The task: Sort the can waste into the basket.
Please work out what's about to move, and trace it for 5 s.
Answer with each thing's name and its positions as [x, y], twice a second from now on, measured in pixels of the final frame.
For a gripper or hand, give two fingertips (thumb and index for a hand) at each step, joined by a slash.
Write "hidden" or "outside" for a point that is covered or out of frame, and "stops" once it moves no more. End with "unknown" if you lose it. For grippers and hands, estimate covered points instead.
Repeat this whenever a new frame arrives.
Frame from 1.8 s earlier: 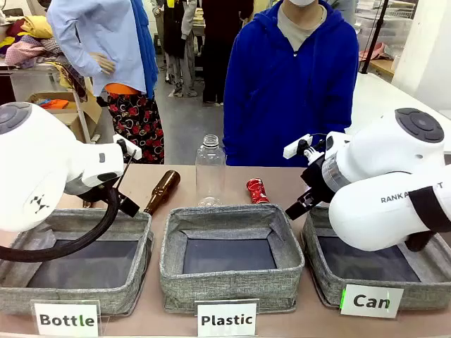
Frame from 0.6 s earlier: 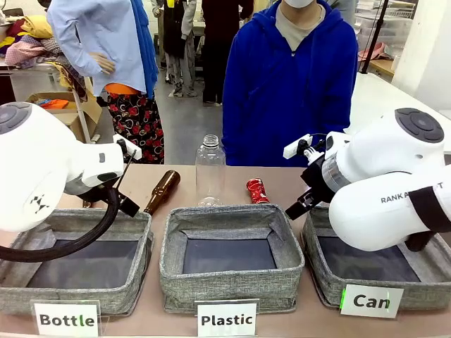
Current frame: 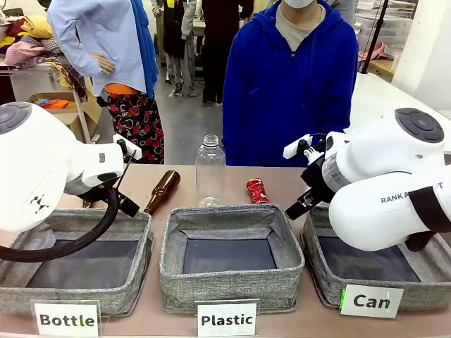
hand on the left: outside outside outside outside outside outside outside [216, 152]/[208, 155] [190, 167]/[174, 170] [179, 180]/[160, 182] [181, 175]/[160, 176]
robot's left gripper: [140, 213]/[115, 197] [167, 209]/[144, 194] [109, 183]/[108, 182] [23, 146]/[32, 162] outside stops
robot's right gripper: [311, 197]/[288, 214] [302, 194]/[279, 206] [355, 186]/[349, 175] [444, 201]/[444, 173] outside outside outside outside [449, 167]/[413, 158] [444, 170]/[407, 164] [407, 177]/[377, 174]

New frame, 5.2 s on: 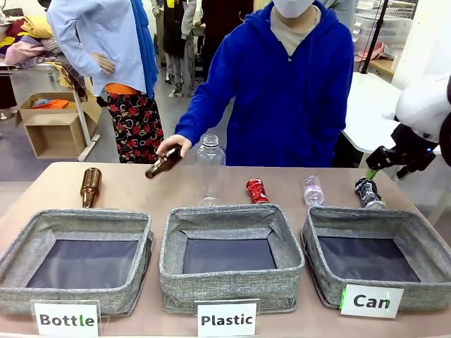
brown glass bottle: [165, 161] [114, 175] [102, 244] [109, 253] [111, 256] stops
black Pepsi can: [370, 194] [370, 194] [370, 194] [370, 194] [370, 195] [371, 195] [371, 194] [371, 174] [393, 197] [409, 214] [417, 225]
hand on the left: [183, 156]/[160, 155] [138, 164]/[111, 161] [125, 227]/[93, 232] [131, 191]/[115, 195] [182, 161]/[176, 163] outside outside outside outside outside [218, 138]/[209, 137]
robot's left gripper: outside/[1, 167] outside outside outside outside outside [1, 159]/[18, 189] outside/[8, 184] stops
robot's right gripper: [399, 178]/[369, 176] [389, 190]/[361, 188] [385, 194]/[358, 192] [381, 199]/[359, 198] [375, 200]/[363, 199] [374, 200]/[363, 199] [373, 199]/[363, 198] [374, 178]/[364, 178] [380, 184]/[374, 185] [418, 226]/[423, 233] [417, 216]/[430, 232]

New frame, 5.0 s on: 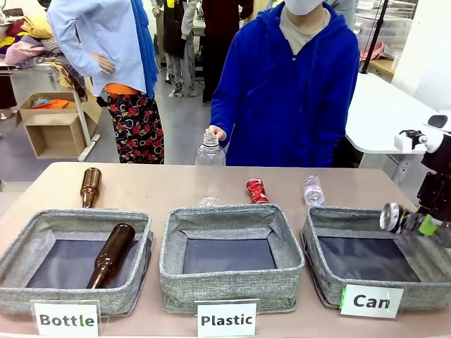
large clear plastic bottle: [210, 173] [210, 173] [213, 180] [222, 196] [230, 212] [234, 231] [235, 239] stops
black Pepsi can: [417, 225] [403, 271] stops
hand on the left: [218, 138]/[209, 137] [224, 156]/[198, 149] [228, 179]/[195, 167] [228, 196]/[204, 191] [228, 212]/[212, 216] [234, 210]/[225, 219] [233, 192]/[228, 200] [228, 166]/[223, 169] outside outside outside
robot's right gripper: [417, 216]/[430, 232] [417, 216]/[430, 232] [411, 212]/[423, 224] [399, 174]/[406, 149] [394, 139]/[403, 98] [393, 150]/[399, 112] [393, 150]/[399, 112] [393, 150]/[399, 112] [374, 153]/[370, 118] [323, 168]/[296, 151] [319, 172]/[290, 162]

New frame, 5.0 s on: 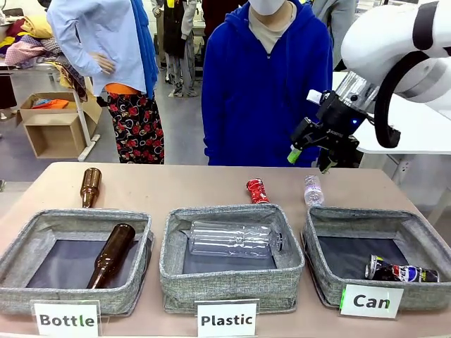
small plastic bottle with blue cap: [314, 192] [314, 192] [313, 191] [302, 177] [268, 142] [250, 160] [218, 232] [235, 266] [238, 267] stops
hand on the left: outside [225, 167]/[220, 170] [225, 165]/[220, 169] [236, 158]/[229, 163] [267, 133]/[257, 147] [254, 149]/[239, 165] [225, 198]/[209, 210] [226, 182]/[221, 191] [221, 156]/[216, 164] outside outside
hand on the right: outside [285, 159]/[293, 167] [298, 177]/[307, 184] [294, 168]/[307, 177] [272, 133]/[273, 146] [276, 135]/[272, 142] [272, 139]/[269, 147] [262, 138]/[259, 147] [246, 136]/[241, 143] [241, 134]/[237, 142] [242, 134]/[237, 142]
robot's right gripper: [319, 172]/[290, 162] [300, 170]/[269, 168] [340, 169]/[314, 167] [429, 206]/[403, 199] outside/[445, 214] [444, 230]/[427, 207] [379, 208]/[351, 190] [387, 200]/[362, 181] [427, 207]/[403, 182] [385, 198]/[356, 177] [320, 167]/[286, 155]

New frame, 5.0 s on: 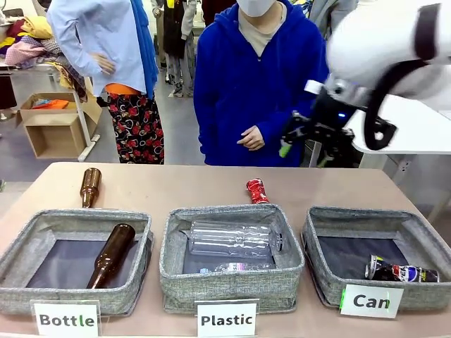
brown glass bottle: [111, 256] [111, 256] [111, 256] [111, 256] [111, 256] [111, 256] [112, 256] [116, 258] [121, 261] [118, 261] [114, 261]
brown glass bottle: [90, 188] [90, 188] [90, 188] [90, 188] [94, 184] [81, 196] [72, 250] [88, 260] [94, 261] [92, 260] [88, 260]
crushed red can: [258, 193] [258, 193] [258, 193] [258, 193] [258, 193] [257, 193] [257, 193] [259, 191] [273, 179] [317, 170] [381, 189]
hand on the left: outside [218, 165]/[213, 168] [165, 147]/[159, 153] [113, 175]/[91, 180] [107, 171]/[86, 179] [92, 176]/[69, 194] [81, 226]/[55, 246] [102, 198]/[79, 208] [153, 153]/[142, 155] [194, 163]/[189, 166] [208, 165]/[204, 168]
hand on the right: [242, 134]/[237, 142] outside outside [225, 137]/[222, 146] [204, 142]/[201, 151] [203, 144]/[201, 155] [209, 146]/[208, 156] [215, 144]/[214, 155] [229, 140]/[227, 151] [239, 135]/[235, 145] [235, 131]/[230, 142]
robot's left gripper: outside/[9, 184] outside/[9, 184] outside/[9, 184] outside/[9, 184] outside outside outside outside outside outside/[0, 172] [24, 178]/[44, 205]
robot's right gripper: [320, 167]/[286, 155] [278, 173]/[245, 171] [267, 197]/[237, 198] [270, 203]/[241, 203] [268, 203]/[239, 202] [255, 205]/[252, 205] [256, 205]/[255, 205] [262, 204]/[254, 204] [266, 195]/[258, 194] [311, 167]/[303, 167] [381, 196]/[378, 200]

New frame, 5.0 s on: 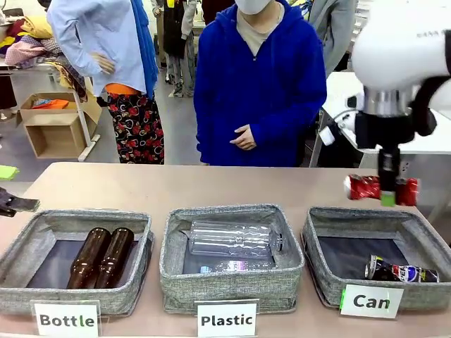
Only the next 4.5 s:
crushed red can: [381, 189] [398, 207] [402, 223] [410, 249] [408, 258] stops
black Pepsi can: [402, 272] [402, 272] [402, 272] [392, 274] [383, 275] stops
hand on the right: [235, 131]/[230, 142] [237, 131]/[232, 143] [241, 132]/[236, 144] [248, 132]/[243, 143] outside outside outside outside outside outside
robot's left gripper: [24, 178]/[44, 205] [15, 172]/[39, 200] stops
robot's right gripper: [381, 196]/[378, 200] [406, 214]/[412, 220] [401, 219]/[409, 229] [397, 215]/[411, 232] [391, 210]/[409, 233] [375, 212]/[390, 216] [370, 178]/[385, 147] [364, 159]/[379, 119] [365, 165]/[379, 126] [365, 165]/[380, 126]

